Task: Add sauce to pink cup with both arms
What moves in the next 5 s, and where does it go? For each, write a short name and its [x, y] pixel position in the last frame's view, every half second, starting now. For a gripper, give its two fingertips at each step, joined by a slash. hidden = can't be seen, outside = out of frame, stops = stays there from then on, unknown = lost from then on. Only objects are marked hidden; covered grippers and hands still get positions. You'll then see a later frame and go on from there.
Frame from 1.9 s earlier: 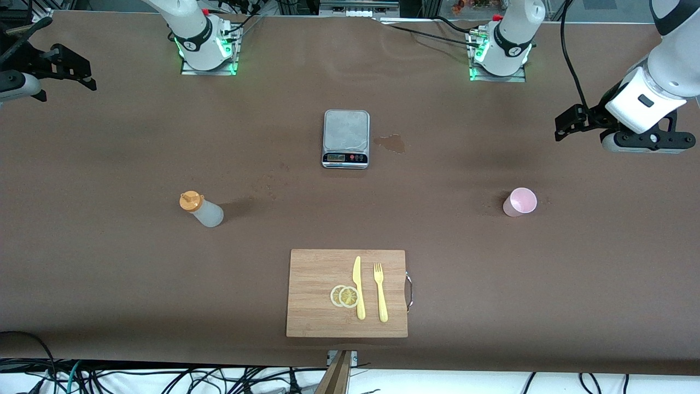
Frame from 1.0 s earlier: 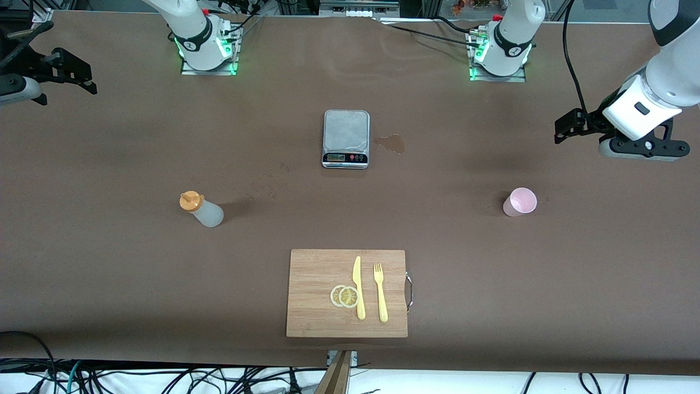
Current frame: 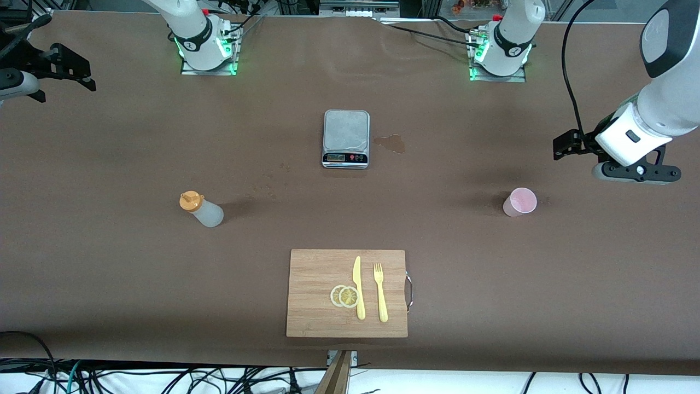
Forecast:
pink cup: [520, 201] [520, 201] [520, 201] [520, 201] [520, 201] [520, 201] [510, 198] [467, 182] [399, 148] [352, 124] [345, 124]
robot's left gripper: [556, 156]/[597, 159] [556, 157]/[597, 161] [561, 160]/[600, 168] [538, 191]/[570, 203] [524, 200]/[550, 215] [525, 206]/[535, 212] [529, 210]/[530, 210] [477, 187]/[478, 187] [408, 151]/[410, 151] [353, 123]/[354, 123] [351, 124]/[360, 127]
robot's right gripper: [45, 97]/[92, 87] [55, 99]/[101, 87] [55, 99]/[101, 87] [55, 99]/[101, 87] [56, 100]/[102, 89] [54, 98]/[100, 87] [55, 99]/[101, 88] [59, 102]/[105, 90] [66, 105]/[111, 93] [79, 108]/[122, 93] [84, 119]/[121, 97]

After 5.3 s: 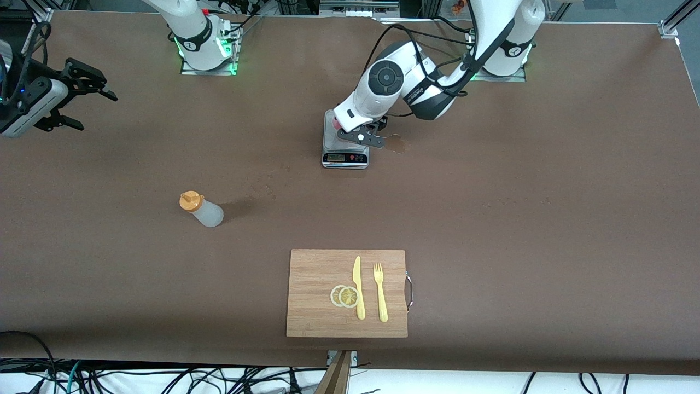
sauce bottle with orange cap: [202, 209] [202, 209] [202, 209] [202, 209] [202, 209] [202, 209] [204, 209] [208, 208] [201, 204] [195, 183] [209, 153]
robot's left gripper: [345, 121]/[366, 127] [363, 105]/[397, 111] [442, 138]/[480, 145] [544, 138]/[587, 140] [556, 139]/[598, 142] [564, 145]/[606, 146] [560, 147]/[603, 149] [569, 142]/[611, 143] [567, 143]/[609, 145] [553, 135]/[594, 138] [548, 128]/[589, 132]
robot's right gripper: [82, 126]/[113, 99] [106, 145]/[123, 112] [138, 168]/[147, 134] [151, 196]/[157, 165] [188, 214]/[190, 184] [198, 220]/[201, 189] [207, 224]/[209, 195] [219, 221]/[220, 195] [223, 210]/[223, 201] [207, 190]/[207, 183] [223, 162]/[223, 155]

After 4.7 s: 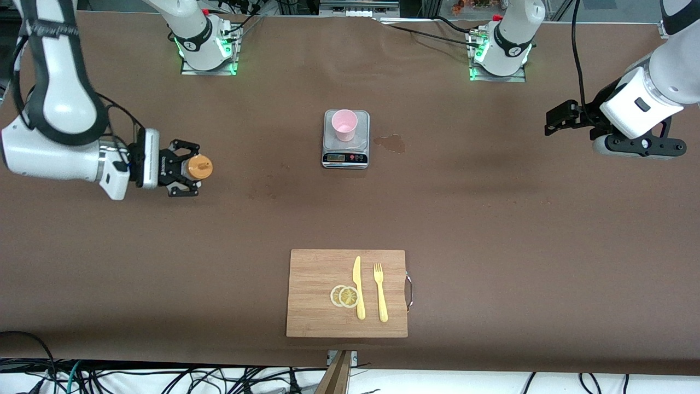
sauce bottle with orange cap: [195, 167] [222, 141] [259, 104] [273, 89] [280, 86] [288, 87] [298, 89] [302, 89] [292, 89] [259, 103] [209, 125]
robot's right gripper: [213, 176]/[213, 169] [232, 151]/[232, 143] [265, 118]/[266, 111] [283, 101]/[285, 96] [286, 101]/[289, 96] [297, 104]/[300, 100] [303, 105]/[305, 100] [303, 105]/[305, 101] [300, 105]/[303, 100] [262, 115]/[265, 109] [214, 138]/[216, 131]

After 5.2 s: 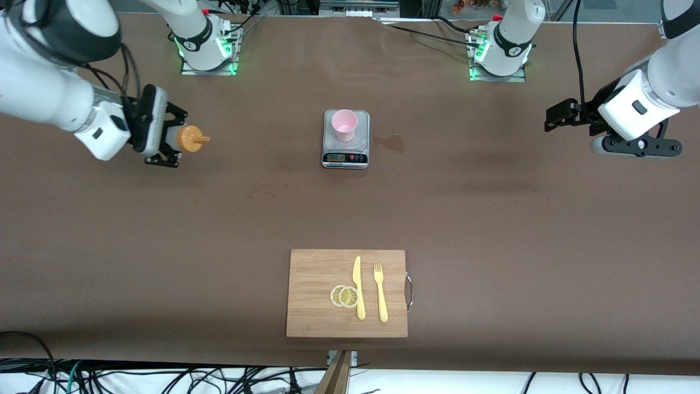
sauce bottle with orange cap: [180, 138] [189, 160] [198, 181] [214, 198] [232, 205] stops
robot's right gripper: [192, 149]/[194, 141] [181, 171]/[181, 164] [200, 185]/[200, 179] [233, 202]/[233, 196] [248, 206]/[249, 201] [231, 214]/[235, 189] [188, 208]/[192, 179] [128, 197]/[134, 163] [72, 162]/[96, 131] [44, 116]/[88, 101] [36, 110]/[84, 100]

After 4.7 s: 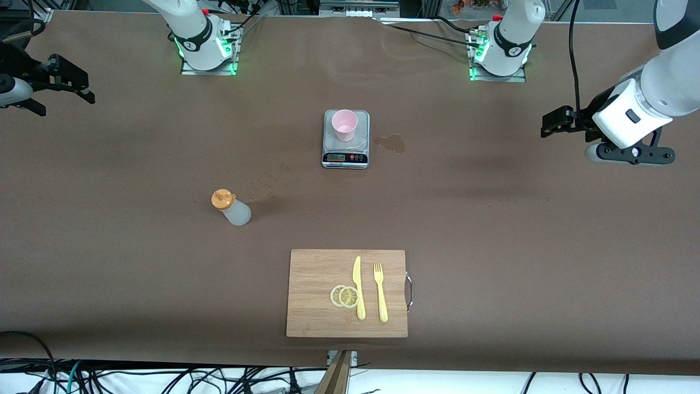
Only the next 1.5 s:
robot's right gripper: [45, 112]/[91, 100] [36, 105]/[84, 96] [29, 111]/[79, 103] [38, 112]/[89, 103]

